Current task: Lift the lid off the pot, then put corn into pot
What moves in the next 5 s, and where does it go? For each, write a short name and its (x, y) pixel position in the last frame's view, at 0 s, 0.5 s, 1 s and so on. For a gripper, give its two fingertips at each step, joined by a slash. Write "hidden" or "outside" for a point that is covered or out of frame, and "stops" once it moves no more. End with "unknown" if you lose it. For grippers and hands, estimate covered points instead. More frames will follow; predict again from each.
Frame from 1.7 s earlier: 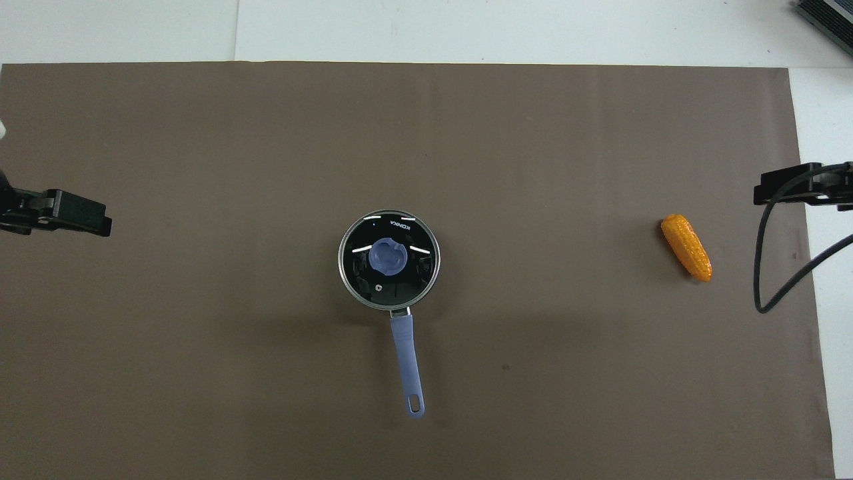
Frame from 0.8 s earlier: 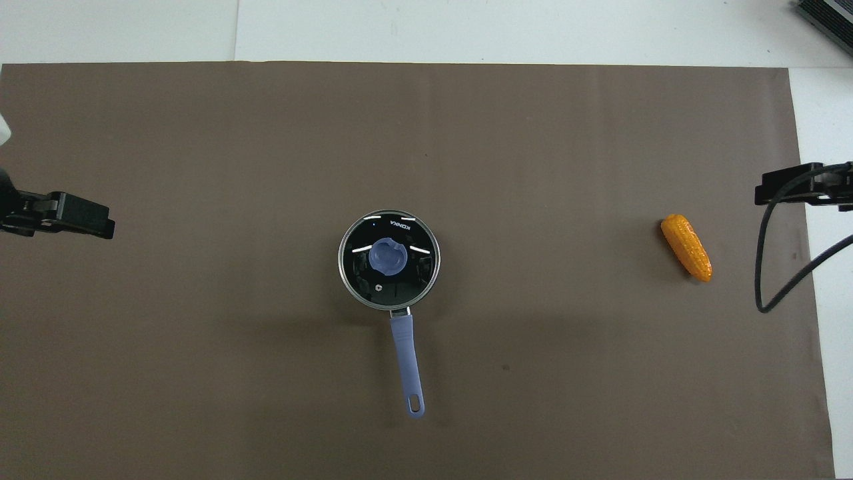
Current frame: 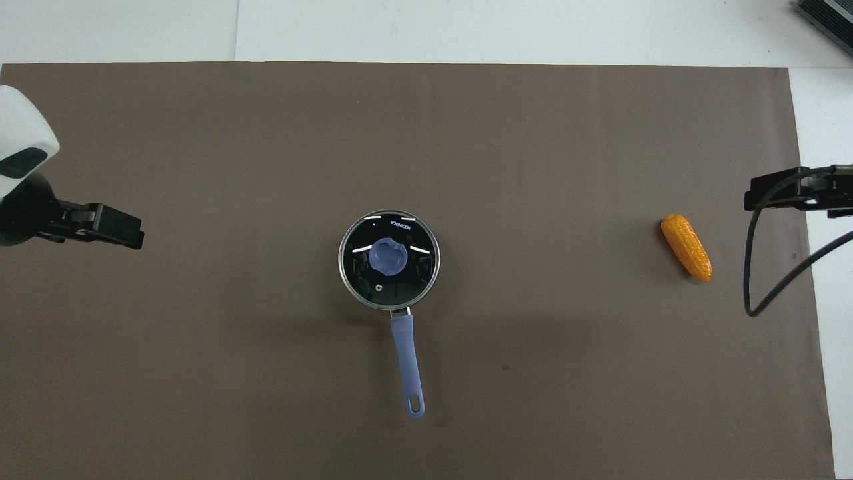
glass lid with blue knob: (389, 260) (389, 260) (389, 260) (389, 260) (389, 260) (389, 260) (388, 260) (377, 254) (328, 225) (264, 205) (202, 227)
yellow corn cob: (686, 248) (686, 248) (686, 248) (686, 248) (686, 248) (686, 248) (686, 248) (686, 248) (692, 245) (710, 233) (703, 232)
robot's left gripper: (134, 239)/(61, 234) (219, 242)/(152, 237) (307, 240)/(245, 240) (379, 245)/(324, 248) (407, 249)/(354, 252) (412, 252)/(359, 256) (403, 256)/(370, 261) (392, 253)/(367, 257) (336, 216)/(310, 222) (252, 199)/(225, 203) (195, 221)/(169, 225)
robot's right gripper: (830, 207)/(752, 201) (823, 218)/(745, 209) (826, 233)/(750, 226) (837, 245)/(764, 240) (768, 230)/(713, 244) (726, 222)/(685, 245) (705, 225)/(669, 250) (700, 232)/(668, 255) (689, 237)/(675, 246) (722, 230)/(705, 237) (733, 229)/(710, 235)

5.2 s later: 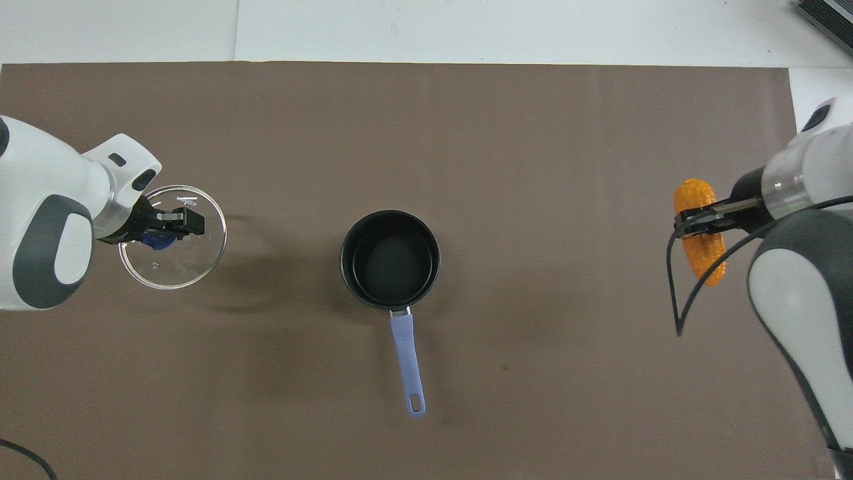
glass lid with blue knob: (172, 237) (168, 263) (178, 264) (181, 259) stops
yellow corn cob: (700, 232) (569, 232) (474, 246) (408, 256) (392, 259) hidden hidden (393, 263) stops
robot's left gripper: (183, 236)/(158, 239) (178, 261)/(154, 263) (181, 259)/(133, 263) (184, 253)/(134, 257) (180, 234)/(128, 237) (174, 211)/(116, 211) (126, 216)/(58, 215) (94, 221)/(19, 217) (83, 221)/(7, 217) stops
robot's right gripper: (699, 225)/(676, 229) (574, 226)/(551, 226) (482, 228)/(461, 227) (413, 248)/(393, 249) (403, 248)/(384, 248) (401, 249)/(382, 250) (400, 257)/(378, 258) (419, 248)/(370, 248) (504, 207)/(447, 200) (636, 192)/(568, 182) (742, 218)/(665, 200)

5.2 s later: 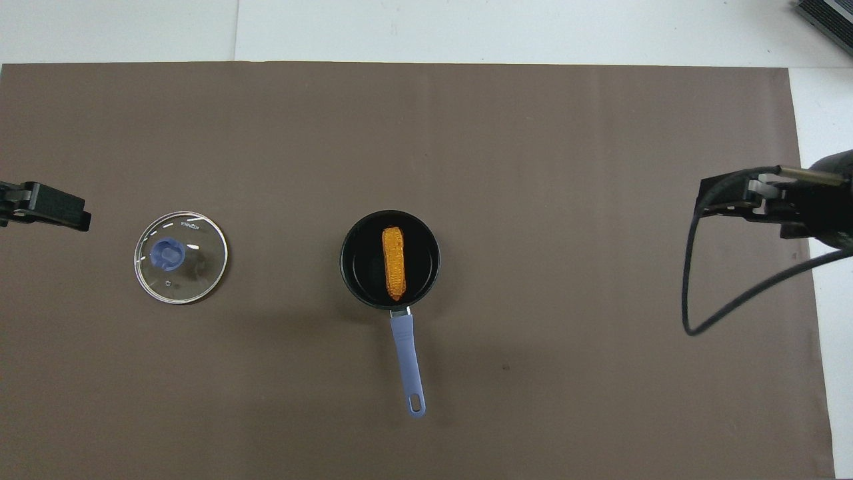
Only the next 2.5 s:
robot's right gripper: (783, 226)/(702, 207) outside/(777, 229) (846, 247)/(766, 237) (819, 264)/(740, 258) stops

